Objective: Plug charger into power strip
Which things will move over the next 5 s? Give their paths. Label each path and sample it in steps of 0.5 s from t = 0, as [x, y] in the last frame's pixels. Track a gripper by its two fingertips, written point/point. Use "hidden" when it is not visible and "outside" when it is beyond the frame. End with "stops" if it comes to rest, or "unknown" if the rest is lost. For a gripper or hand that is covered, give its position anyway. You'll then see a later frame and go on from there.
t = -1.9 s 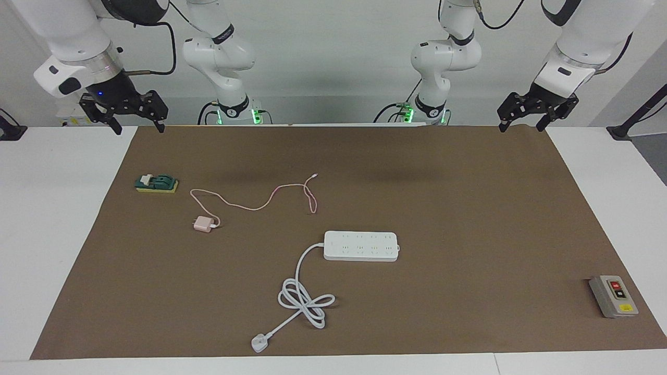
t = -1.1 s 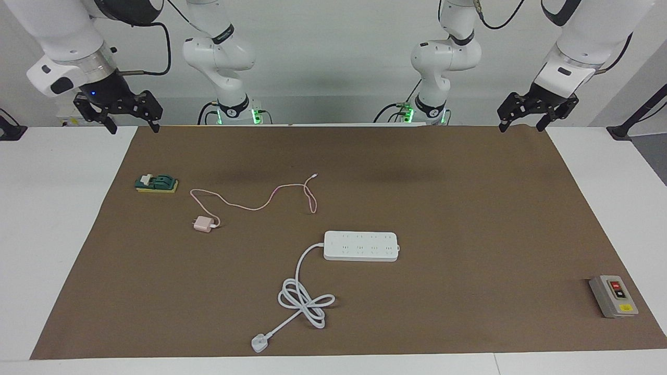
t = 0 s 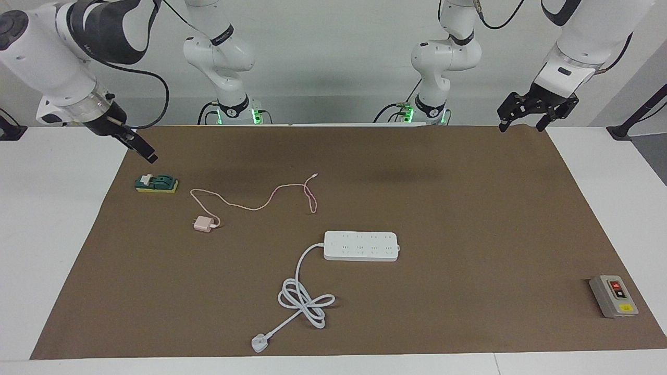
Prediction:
pink charger with cable: [203, 224] [203, 224] [203, 224] [203, 224] [203, 224] [203, 224] [203, 224] [204, 223] [208, 221] [213, 219] [228, 212]
robot's left gripper: [504, 129]/[538, 128] [504, 129]/[538, 128] [504, 129]/[538, 128] [504, 129]/[538, 128] [504, 129]/[538, 128] [504, 129]/[538, 128] [504, 129]/[538, 128] [505, 129]/[539, 127] [502, 125]/[537, 125] [477, 129]/[506, 134] [446, 137]/[464, 150]
robot's right gripper: [130, 144]/[153, 159] [149, 169]/[158, 190] [162, 193]/[161, 218] [182, 203]/[179, 230] [193, 206]/[190, 232] [200, 208]/[196, 233] [203, 208]/[199, 232] [204, 212]/[200, 233] [205, 216]/[202, 228] [210, 216]/[208, 229] [223, 206]/[223, 218]

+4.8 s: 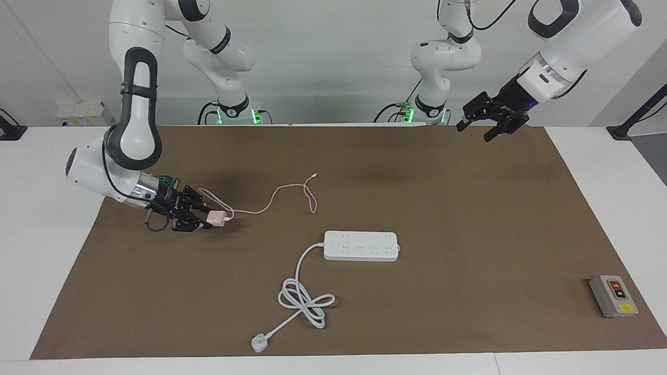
pink charger with cable: [216, 218] [254, 201] [289, 186] [309, 180] [348, 174] [353, 183] [359, 180] stops
robot's left gripper: [454, 132]/[476, 143] [432, 154]/[440, 170] [407, 153]/[408, 172] [387, 171]/[385, 190] [370, 166]/[367, 186] [369, 167]/[367, 187] [365, 168]/[363, 188] [365, 168]/[363, 188] [365, 174]/[364, 195] stops
robot's right gripper: [216, 211]/[215, 224] [244, 194]/[245, 207] [285, 181]/[287, 194] [326, 168]/[330, 180] [339, 171]/[343, 183] [342, 181]/[346, 194] [350, 175]/[355, 188] stops

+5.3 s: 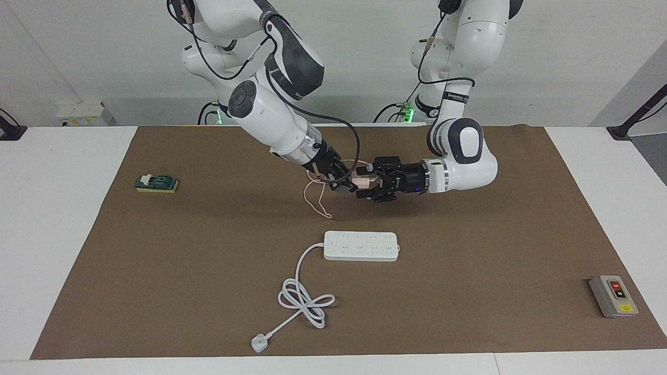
pink charger with cable: [361, 179] [360, 180] [360, 180] [360, 180] [359, 182] [357, 181] [358, 182] [366, 189] [395, 190] [457, 184] [477, 184]
robot's left gripper: [360, 172]/[359, 194] [359, 172]/[358, 194] [359, 171]/[358, 193] [358, 172]/[357, 192] [354, 177]/[354, 184] [352, 175]/[352, 183] [354, 177]/[354, 184] [364, 187]/[365, 194] [404, 190]/[408, 194] [450, 181]/[458, 184] [476, 183]/[485, 184]
robot's right gripper: [350, 176]/[355, 188] [349, 176]/[354, 189] [349, 176]/[354, 189] [349, 176]/[354, 189] [348, 178]/[353, 191] [347, 173]/[353, 193] [336, 174]/[341, 201] [300, 175]/[303, 203] [239, 160]/[248, 183] [181, 155]/[208, 164] [138, 150]/[176, 149]

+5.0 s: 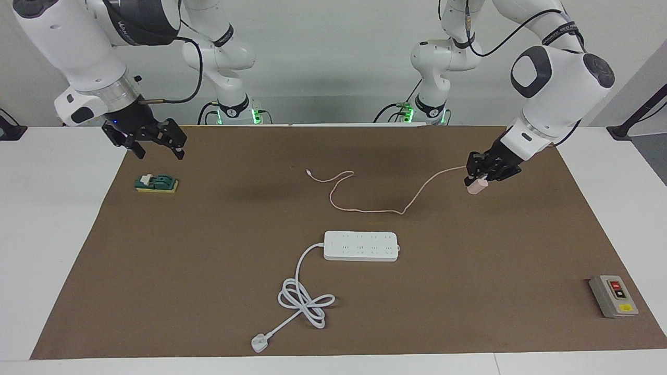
pink charger with cable: [476, 184] [485, 185] [479, 189] [450, 199] [413, 224] [409, 242] [403, 239] [397, 234] [393, 231] [392, 237] [392, 242]
robot's left gripper: [475, 183]/[485, 184] [477, 185]/[486, 182] [483, 195]/[487, 189] [438, 203]/[439, 196] [409, 229]/[407, 221] [411, 253]/[409, 244] [401, 246]/[400, 238] [393, 241]/[392, 233] [389, 236]/[388, 228] [391, 238]/[390, 229] [390, 242]/[389, 233]
robot's right gripper: [139, 152]/[176, 151] [134, 127]/[173, 127] [131, 126]/[169, 127] [129, 120]/[168, 121] stops

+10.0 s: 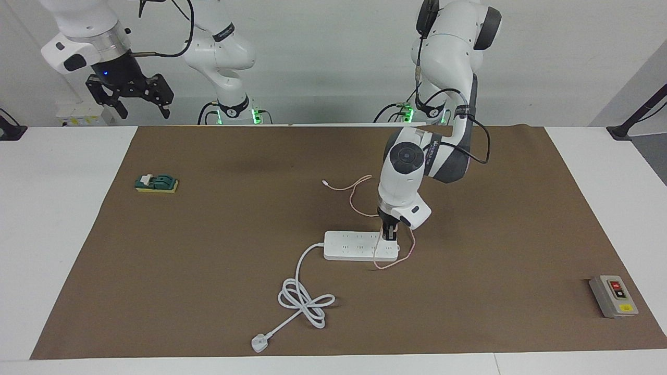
robot's left gripper: [386, 236]/[386, 227] [387, 236]/[386, 228] [387, 236]/[387, 228] [387, 236]/[386, 228] [387, 237]/[387, 228] [387, 239]/[387, 231] [387, 239]/[387, 231] [387, 240]/[387, 231] [387, 240]/[387, 231] [387, 241]/[388, 231] [398, 248]/[398, 222]

